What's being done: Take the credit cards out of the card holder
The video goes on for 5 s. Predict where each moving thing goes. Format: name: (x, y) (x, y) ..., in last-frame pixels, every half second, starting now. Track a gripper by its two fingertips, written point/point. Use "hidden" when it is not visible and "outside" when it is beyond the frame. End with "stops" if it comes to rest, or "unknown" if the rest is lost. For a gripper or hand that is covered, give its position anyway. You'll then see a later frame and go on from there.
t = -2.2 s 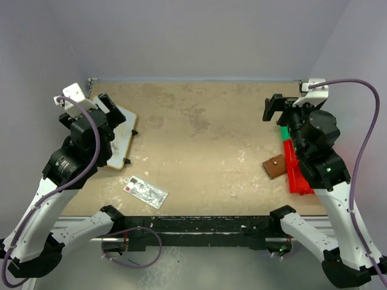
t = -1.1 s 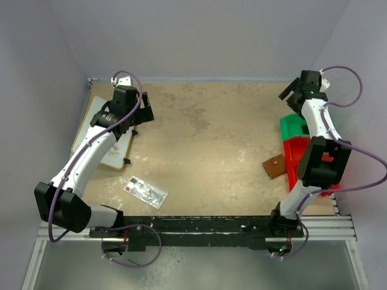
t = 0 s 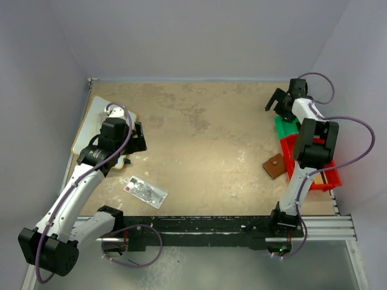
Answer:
green and red three-bin tray: (305, 152) (290, 139) (270, 128) (248, 127) (232, 130) (232, 130) (229, 129) (223, 128) (220, 127) stops
robot's left gripper: (123, 145)/(145, 142) (123, 145)/(145, 141) (123, 146)/(145, 142) (122, 148)/(143, 141) (119, 146)/(139, 137) (134, 149)/(153, 142) (134, 149)/(153, 143) (134, 149)/(153, 143) (135, 155)/(154, 149) (155, 169)/(172, 163) (162, 178)/(178, 174)
robot's right gripper: (267, 110)/(282, 119) (238, 113)/(254, 117) (215, 121)/(231, 120) (189, 136)/(204, 131) (181, 135)/(198, 127) (212, 112)/(231, 113) (205, 118)/(223, 119) (197, 119)/(212, 116) (213, 114)/(233, 111) (274, 145)/(290, 159) (271, 152)/(284, 167)

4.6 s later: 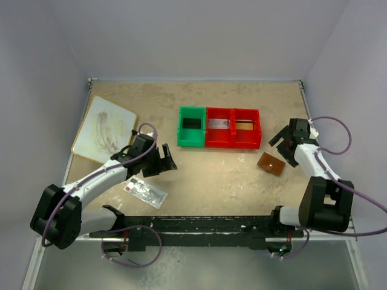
brown leather card holder: (271, 164) (267, 163) (258, 160) (257, 160) (255, 159) (233, 168) (210, 177) (206, 177) (206, 178) (205, 179) (203, 181)
robot's left gripper: (160, 173)/(176, 168) (160, 178)/(177, 173) (160, 175)/(177, 170) (159, 171)/(176, 167) (159, 169)/(176, 164) (158, 169)/(176, 165) (160, 168)/(177, 164) (177, 180)/(193, 179) (190, 190)/(204, 189) (191, 182)/(199, 182) (190, 172)/(196, 172)
robot's right gripper: (274, 146)/(289, 160) (267, 153)/(279, 168) (245, 160)/(258, 171) (259, 153)/(272, 165) (260, 151)/(270, 159) (237, 160)/(243, 165) (202, 172)/(213, 173) (215, 156)/(227, 158) (209, 167)/(219, 167) (205, 184)/(213, 185) (199, 191)/(208, 193)

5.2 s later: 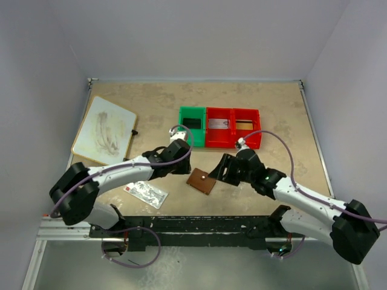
robot's left gripper: (183, 169)/(190, 169) (188, 189)/(195, 189) (188, 179)/(195, 178) (181, 176)/(190, 175) (182, 177)/(189, 176) (187, 178)/(192, 176) (187, 177)/(191, 176) (187, 176)/(192, 174) (189, 173)/(193, 172) (188, 173)/(193, 172) (184, 173)/(189, 172)
robot's right gripper: (209, 175)/(219, 178) (206, 174)/(215, 177) (199, 190)/(206, 192) (201, 170)/(209, 171) (200, 172)/(208, 172) (198, 177)/(204, 176) (198, 177)/(203, 177) (200, 176)/(203, 176) (207, 174)/(207, 174) (214, 175)/(216, 176) (211, 174)/(212, 174)

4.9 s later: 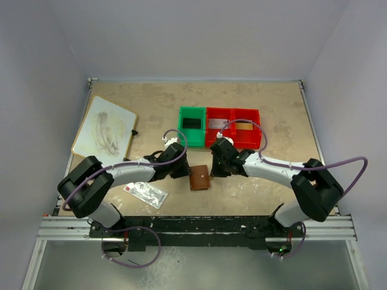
brown leather card holder: (200, 178) (199, 174) (194, 176) (190, 177) (187, 178) (183, 179) (187, 181) (190, 182) (192, 182) (192, 183) (195, 184)
robot's left gripper: (186, 173)/(190, 172) (175, 171)/(181, 169) (172, 187)/(179, 186) (153, 194)/(161, 191) (153, 181)/(170, 174) (158, 178)/(175, 171) (166, 173)/(182, 168) (180, 175)/(194, 172) (186, 178)/(198, 176) (201, 180)/(209, 179) (201, 184)/(207, 184)
robot's right gripper: (212, 174)/(213, 174) (209, 166)/(209, 166) (202, 169)/(202, 169) (199, 166)/(199, 166) (185, 169)/(186, 169) (186, 168)/(186, 168) (213, 178)/(214, 178) (215, 181)/(215, 181) (216, 183)/(217, 183) (215, 183)/(217, 184) (214, 164)/(219, 166)

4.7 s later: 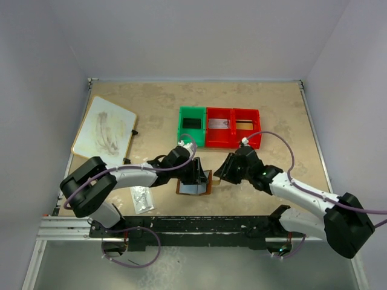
robot's left gripper: (202, 183)/(208, 182) (200, 185)/(207, 185) (200, 187)/(208, 187) (199, 184)/(209, 185) (184, 182)/(196, 182) (187, 183)/(195, 183) (191, 182)/(199, 182) (182, 182)/(192, 183) stops
robot's right gripper: (215, 174)/(220, 177) (210, 164)/(213, 165) (203, 173)/(206, 173) (207, 181)/(209, 181) (210, 183)/(212, 183) (209, 183)/(212, 183) (208, 181)/(210, 182) (207, 181)/(209, 181) (205, 179)/(207, 180) (192, 176)/(196, 176) (195, 176)/(198, 176)

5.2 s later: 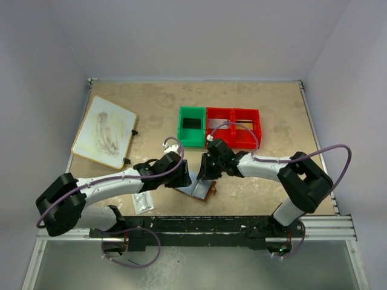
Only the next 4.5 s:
brown leather card holder: (195, 185) (195, 185) (195, 185) (195, 185) (195, 186) (196, 186) (198, 184) (179, 177) stops
robot's left gripper: (180, 183)/(191, 182) (180, 183)/(190, 183) (179, 182)/(190, 182) (182, 183)/(191, 183) (190, 182)/(197, 182) (195, 183)/(199, 183) (197, 184)/(198, 184) (180, 175)/(182, 175) (189, 178)/(196, 179) (186, 174)/(194, 175)
robot's right gripper: (198, 178)/(201, 178) (199, 178)/(201, 179) (198, 178)/(201, 179) (198, 178)/(201, 179) (197, 178)/(200, 178) (205, 175)/(209, 176) (211, 170)/(216, 172) (208, 169)/(213, 171) (209, 166)/(214, 168) (202, 163)/(207, 165)

